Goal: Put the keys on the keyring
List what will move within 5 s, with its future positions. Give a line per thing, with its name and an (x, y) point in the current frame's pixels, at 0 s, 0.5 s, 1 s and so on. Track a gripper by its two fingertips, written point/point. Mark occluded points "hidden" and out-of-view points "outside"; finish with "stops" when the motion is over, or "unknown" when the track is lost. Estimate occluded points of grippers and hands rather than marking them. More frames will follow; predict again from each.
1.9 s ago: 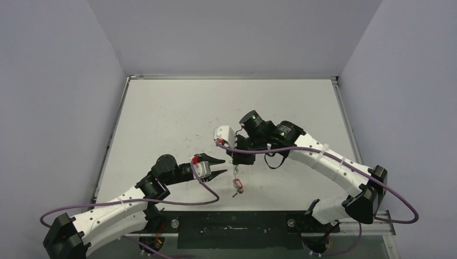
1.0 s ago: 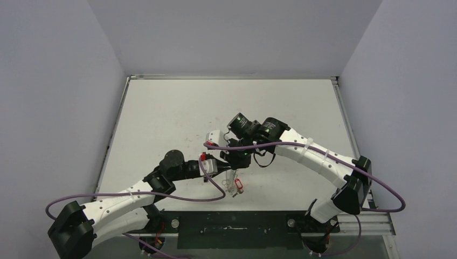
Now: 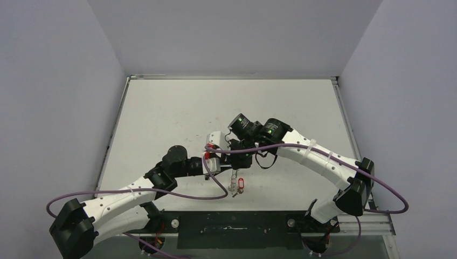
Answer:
robot's left gripper: (232, 163)/(233, 167) (232, 164)/(232, 166) (229, 164)/(229, 166) (230, 164)/(230, 166) (230, 165)/(230, 166) (230, 165)/(230, 167) (227, 162)/(229, 168) (223, 156)/(226, 165) (226, 157)/(227, 165) (229, 162)/(229, 163) (227, 162)/(228, 163)
robot's right gripper: (233, 168)/(233, 167) (232, 168)/(232, 161) (238, 162)/(240, 150) (235, 165)/(235, 153) (233, 167)/(232, 158) (231, 166)/(230, 163) (232, 167)/(231, 165) (230, 163)/(230, 162) (230, 167)/(230, 165) (230, 166)/(230, 165) (232, 165)/(235, 150)

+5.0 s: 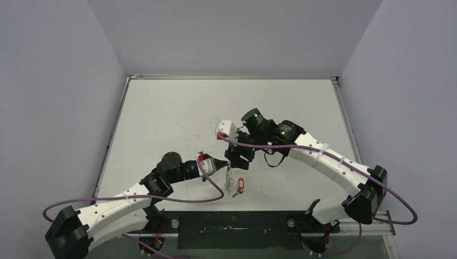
robot's right gripper: (231, 165)/(234, 151) (235, 166)/(236, 156) (231, 163)/(231, 157) (231, 162)/(231, 161) (232, 164)/(232, 162) (230, 165)/(230, 163) (231, 163)/(232, 155) (228, 165)/(228, 157) (227, 164)/(227, 163) (232, 163)/(232, 161) (231, 163)/(231, 161)

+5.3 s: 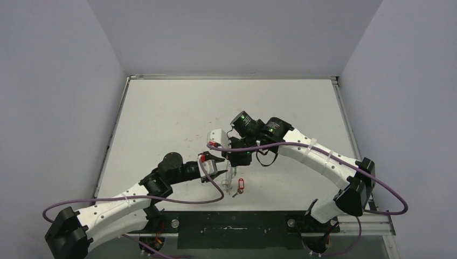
metal keyring plate with small rings: (228, 172) (229, 175) (230, 175) (230, 174) (230, 172) (230, 172) (231, 171) (237, 165) (232, 170) stops
robot's right gripper: (232, 166)/(232, 164) (232, 167)/(232, 165) (232, 167)/(232, 163) (238, 164)/(239, 152) (235, 166)/(234, 158) (232, 163)/(232, 158) (234, 163)/(234, 161) (234, 161)/(235, 159) (234, 162)/(234, 160) (233, 163)/(233, 161) (231, 164)/(233, 153)

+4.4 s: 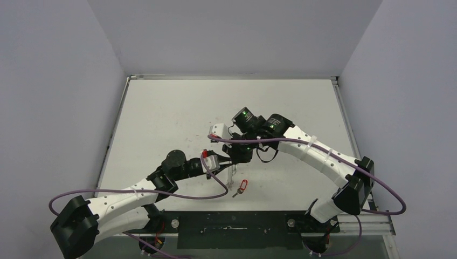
metal keyring plate with small rings: (230, 170) (230, 171) (231, 171) (231, 170) (231, 168) (232, 169) (229, 168) (225, 170) (219, 170) (212, 168) (209, 174)
key with green tag: (235, 167) (234, 168) (233, 168) (233, 166) (233, 164) (232, 162) (233, 162) (232, 166) (223, 165) (216, 162) (223, 165)
robot's left gripper: (231, 159)/(233, 163) (232, 161)/(233, 162) (230, 162)/(230, 163) (229, 159)/(230, 160) (229, 159)/(230, 160) (229, 159)/(230, 160) (229, 158)/(229, 160) (229, 159)/(229, 160) (224, 158)/(225, 159) (209, 154)/(210, 156) (225, 157)/(226, 158)
robot's right gripper: (233, 163)/(233, 161) (232, 165)/(233, 156) (238, 159)/(240, 147) (236, 164)/(237, 153) (231, 164)/(231, 156) (234, 166)/(234, 159) (232, 162)/(232, 160) (231, 164)/(231, 162) (233, 168)/(236, 153) (236, 164)/(245, 143) (245, 152)/(262, 140)

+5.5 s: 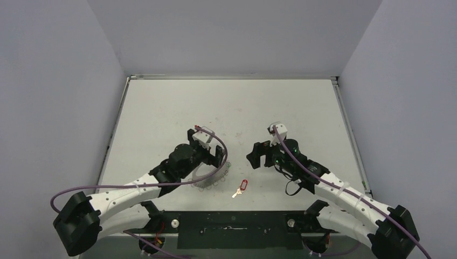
metal keyring plate with small rings: (211, 173) (211, 172) (210, 172) (210, 171) (212, 170) (216, 170) (219, 167) stops
robot's left gripper: (207, 138)/(226, 149) (188, 168)/(206, 168) (187, 177)/(200, 173) (191, 183)/(199, 178) (193, 177)/(198, 175) (193, 168)/(196, 167) (205, 153)/(208, 152) (205, 142)/(213, 142) (199, 154)/(207, 153) (212, 178)/(218, 178) (216, 179)/(220, 179)
robot's right gripper: (247, 156)/(266, 149) (239, 164)/(254, 159) (230, 168)/(243, 162) (222, 162)/(232, 158) (228, 163)/(231, 162) (233, 176)/(235, 175) (232, 183)/(235, 181) (224, 180)/(235, 175) (229, 171)/(238, 166) stops

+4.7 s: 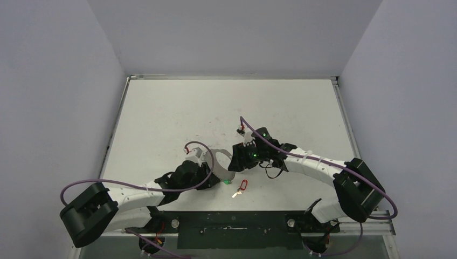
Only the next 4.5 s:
robot's left gripper: (213, 180)/(219, 179) (216, 179)/(219, 179) (216, 179)/(221, 179) (216, 177)/(222, 178) (218, 180)/(222, 181) (216, 176)/(217, 177) (217, 165)/(218, 166) (218, 169)/(219, 171) stops
robot's right gripper: (229, 169)/(237, 165) (229, 169)/(237, 165) (231, 169)/(239, 165) (231, 169)/(239, 165) (231, 169)/(239, 165) (231, 166)/(241, 158) (230, 167)/(235, 150) (225, 173)/(225, 162) (224, 172)/(223, 169) (223, 173)/(223, 166)

